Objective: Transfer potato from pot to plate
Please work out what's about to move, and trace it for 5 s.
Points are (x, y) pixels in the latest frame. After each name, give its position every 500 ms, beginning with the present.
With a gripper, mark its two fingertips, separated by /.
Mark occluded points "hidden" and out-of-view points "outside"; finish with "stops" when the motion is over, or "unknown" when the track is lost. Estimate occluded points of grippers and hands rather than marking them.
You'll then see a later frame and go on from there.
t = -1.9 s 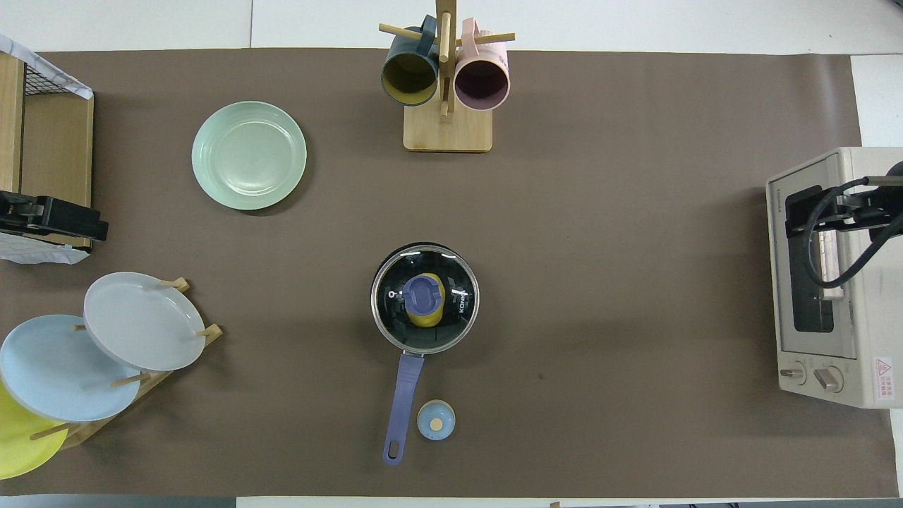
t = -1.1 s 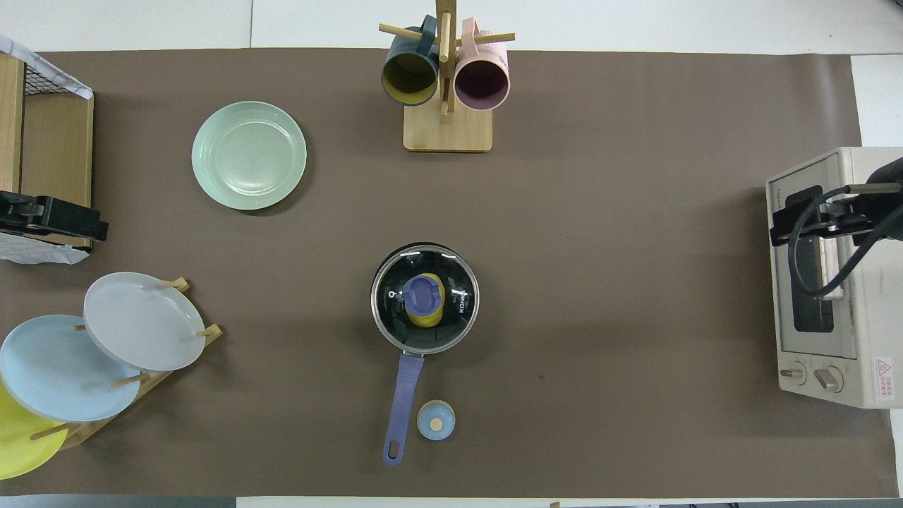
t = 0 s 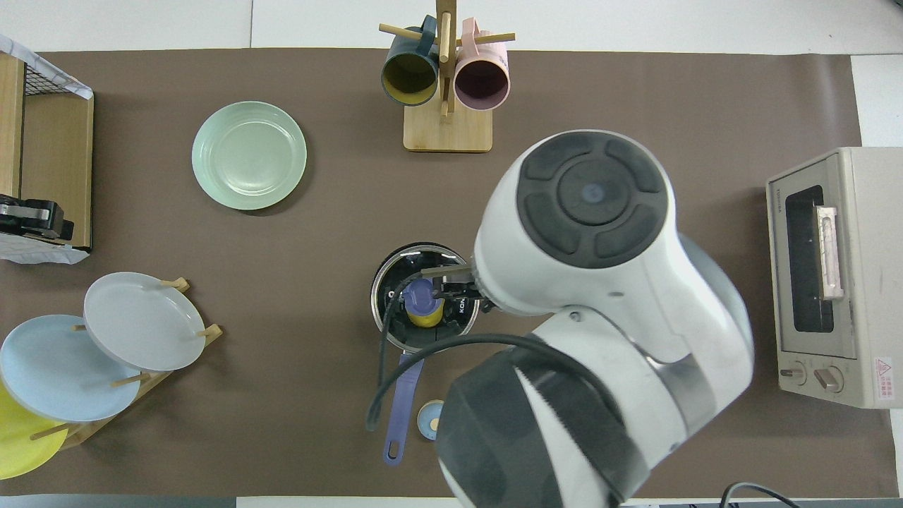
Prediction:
glass lid with blue knob: (425, 298) (425, 298) (425, 298) (425, 298) (424, 297) (426, 290) (465, 266) (589, 225) (636, 217) (656, 238) (657, 240)
robot's left gripper: (61, 229)/(51, 229) (66, 229)/(48, 228) (86, 228)/(9, 225) (77, 229)/(33, 227) (58, 229)/(57, 228) (83, 231)/(24, 229) (88, 231)/(10, 228) (130, 231)/(54, 223) (314, 246)/(242, 242) (424, 281)/(362, 277) (439, 284)/(383, 281)
robot's right gripper: (532, 286)/(458, 290) (452, 297)/(389, 300) (451, 291)/(393, 295) (443, 296)/(387, 306) (440, 292)/(393, 302) (435, 292)/(400, 300) (472, 258)/(436, 270) (628, 197)/(595, 212) (670, 217)/(641, 232) (681, 230)/(647, 247) (715, 212)/(662, 229)

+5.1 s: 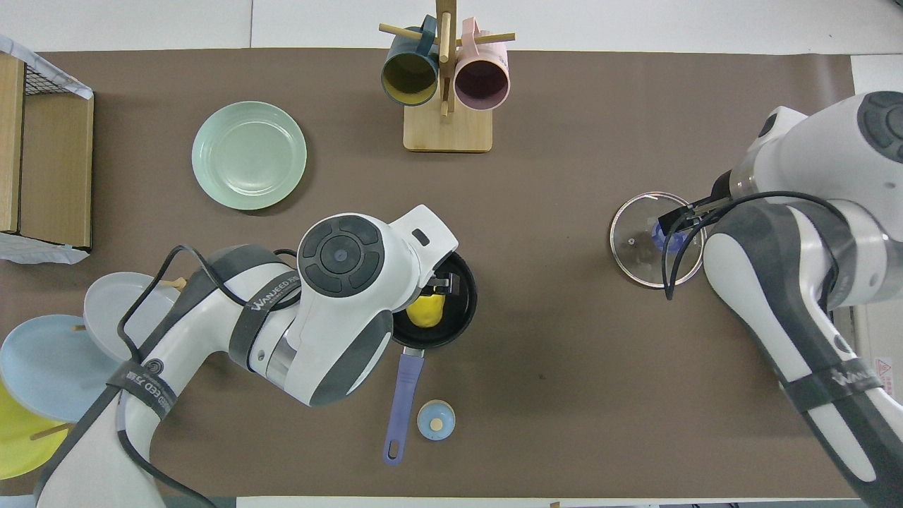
yellow potato: (425, 299) (425, 299) (425, 299) hidden hidden hidden (419, 292) (404, 284) (268, 190) (237, 161) (244, 163)
robot's left gripper: (440, 283)/(384, 281) (445, 286)/(392, 287) (447, 291)/(396, 292) (455, 297)/(405, 298) (453, 299)/(406, 300) (444, 295)/(410, 296) (441, 287)/(406, 288) (386, 247)/(344, 250) (246, 169)/(207, 171) (255, 160)/(222, 161) (259, 162)/(226, 162)
robot's right gripper: (727, 210)/(671, 225) (797, 226)/(724, 232) (813, 229)/(739, 232) (816, 230)/(743, 232) (814, 229)/(741, 231) (819, 227)/(746, 228) (836, 220)/(763, 219) stops

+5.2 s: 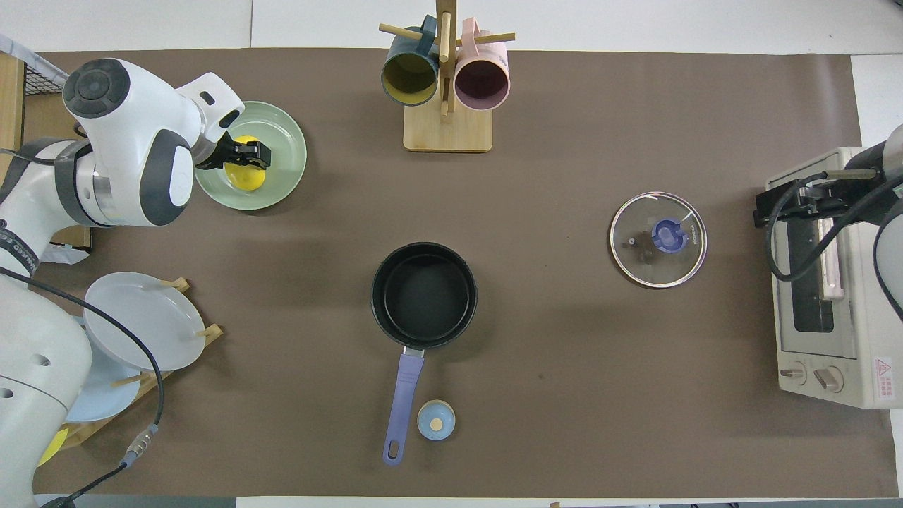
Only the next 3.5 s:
robot's left gripper: (261, 161)/(222, 161) (183, 145)/(121, 148) (79, 222)/outside (89, 284)/(8, 287) (96, 248)/(15, 250) (104, 244)/(25, 247) (109, 235)/(31, 238) (110, 236)/(33, 239)
robot's right gripper: (831, 219)/(758, 219) (831, 220)/(758, 219) (774, 213)/(707, 218) (753, 216)/(690, 224) (833, 226)/(759, 232) (840, 216)/(765, 222) (861, 217)/(782, 223) (877, 219)/(798, 223)

